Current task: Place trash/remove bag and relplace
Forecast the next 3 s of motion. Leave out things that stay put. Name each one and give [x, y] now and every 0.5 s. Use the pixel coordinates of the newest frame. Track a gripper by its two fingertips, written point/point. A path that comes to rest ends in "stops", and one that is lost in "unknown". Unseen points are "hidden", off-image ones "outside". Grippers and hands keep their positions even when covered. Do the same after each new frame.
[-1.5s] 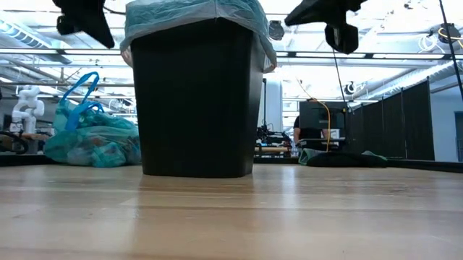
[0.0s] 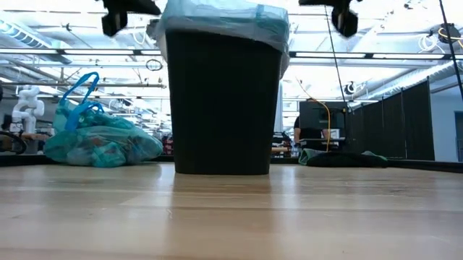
robot's left gripper: [160, 15]/[160, 15] [131, 1]/[131, 1] [111, 28]/[111, 28] [115, 49]/[115, 49] [108, 77]/[108, 77] stops
robot's right gripper: [296, 8]/[296, 8] outside [343, 13]/[343, 13] [351, 34]/[351, 34] [354, 46]/[354, 46] [350, 53]/[350, 53] [351, 74]/[351, 74]

